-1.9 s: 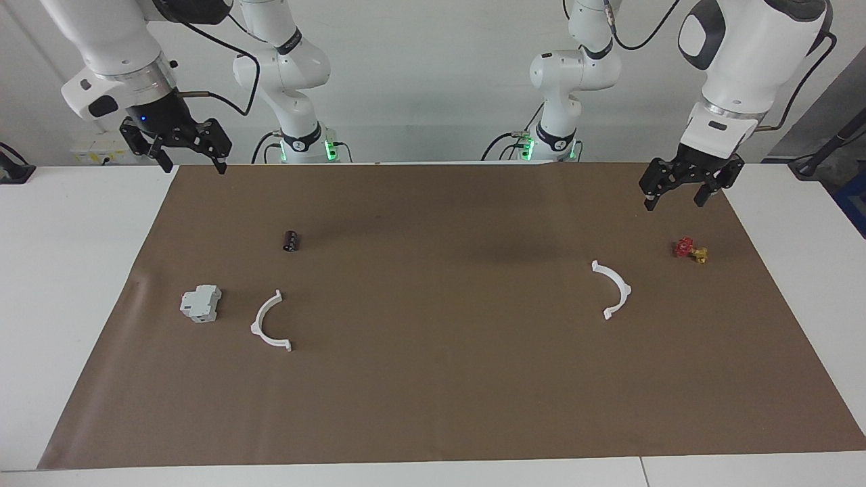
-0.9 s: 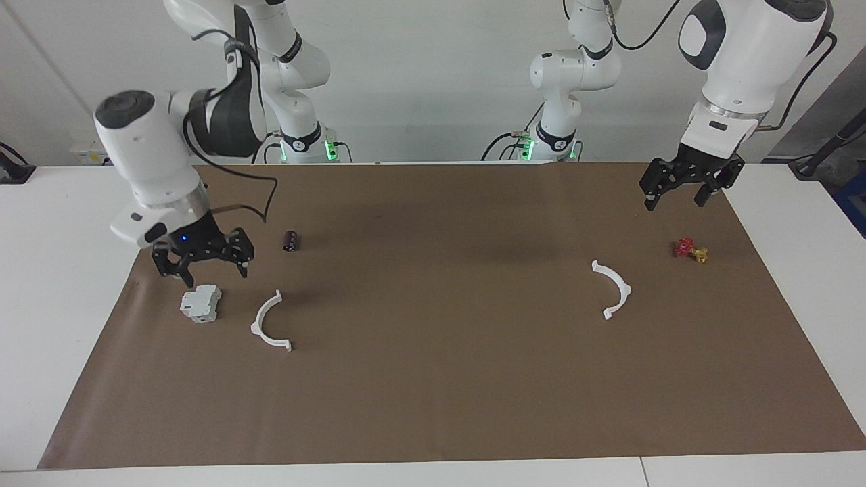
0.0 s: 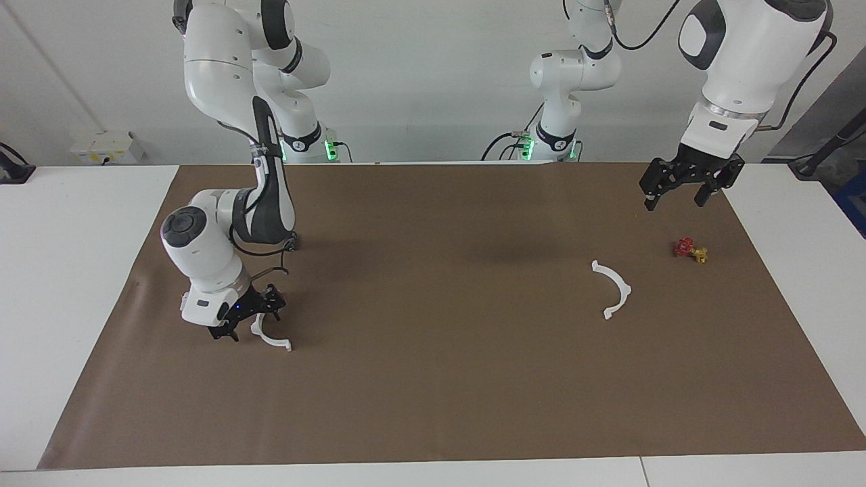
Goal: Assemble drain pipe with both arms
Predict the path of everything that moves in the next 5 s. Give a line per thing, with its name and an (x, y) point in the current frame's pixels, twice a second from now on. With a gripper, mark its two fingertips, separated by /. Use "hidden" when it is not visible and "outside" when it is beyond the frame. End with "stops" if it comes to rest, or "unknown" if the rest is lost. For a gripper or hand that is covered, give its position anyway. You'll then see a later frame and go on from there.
white half-ring pipe clamp: (269, 321) (269, 321) (276, 317) (318, 298) (408, 280) (435, 278) stops
robot's right gripper: (236, 339)/(275, 320) (238, 337)/(268, 323) (252, 333)/(261, 330) (317, 297)/(326, 296) (391, 278)/(400, 278) (419, 279)/(428, 279) (423, 279)/(431, 278) (422, 278)/(430, 278) (414, 277)/(440, 277) (315, 261)/(359, 265) (197, 208)/(245, 214)

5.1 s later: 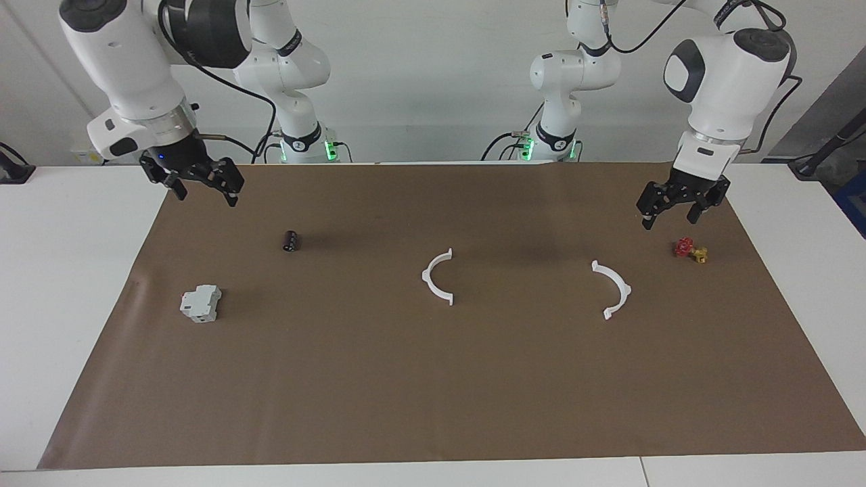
white half-ring pipe clamp: (614, 289) (614, 289) (614, 289) (614, 289) (614, 289) (614, 289) (610, 289) (589, 288) (568, 285) (519, 281) (500, 283)
robot's left gripper: (653, 228)/(694, 221) (633, 250)/(663, 236) (617, 263)/(643, 247) (603, 268)/(626, 251) (601, 277)/(625, 261) (606, 276)/(623, 265) (610, 273)/(612, 272) (581, 271)/(583, 270) (561, 268)/(562, 266) (518, 267)/(519, 265) (496, 268)/(498, 267)
robot's right gripper: (183, 194)/(230, 200) (169, 178)/(218, 182) (175, 173)/(225, 176) (158, 172)/(208, 174) (162, 173)/(212, 174) (167, 173)/(217, 174) (171, 173)/(222, 173) (160, 167)/(210, 169) stops

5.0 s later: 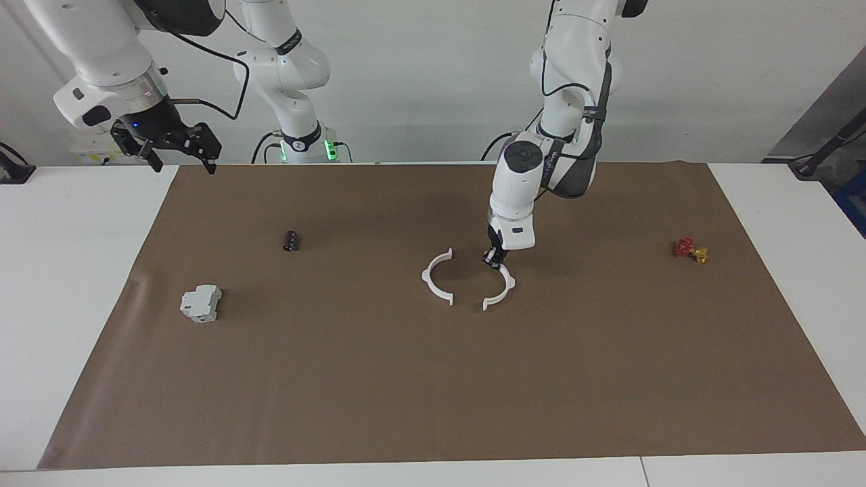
white half-ring pipe clamp: (501, 283) (494, 288) (475, 283) (475, 283) (474, 281) stops
robot's left gripper: (497, 268)/(499, 266) (488, 275)/(489, 274) (471, 270)/(473, 268) (471, 270)/(473, 268) (471, 268)/(472, 266) stops

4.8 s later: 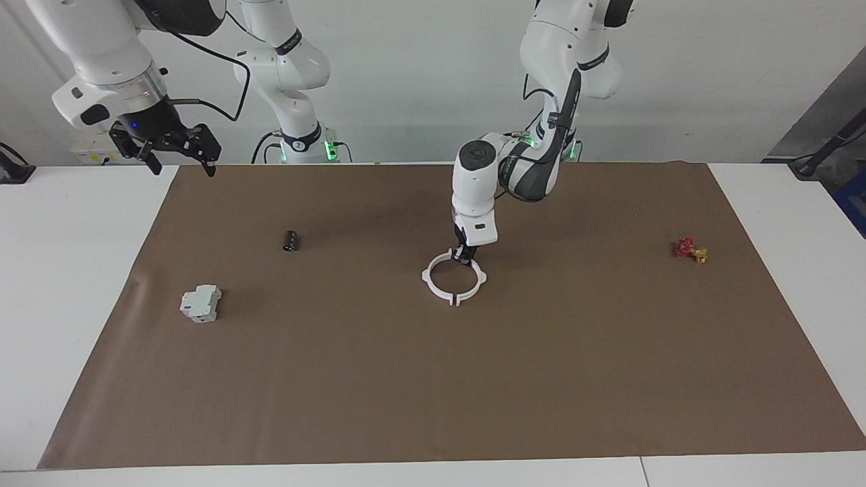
robot's left gripper: (468, 264)/(469, 263) (465, 264)/(466, 262) (464, 265)/(467, 262) (458, 272)/(474, 250) (463, 270)/(481, 246) (509, 242)/(536, 220) (571, 222)/(606, 207) (635, 197)/(676, 189) (646, 184)/(691, 180) stops
robot's right gripper: (159, 170)/(210, 172) (160, 170)/(210, 172) (159, 170)/(210, 172) (157, 172)/(208, 174) (164, 172)/(214, 175) (176, 171)/(225, 174) stops

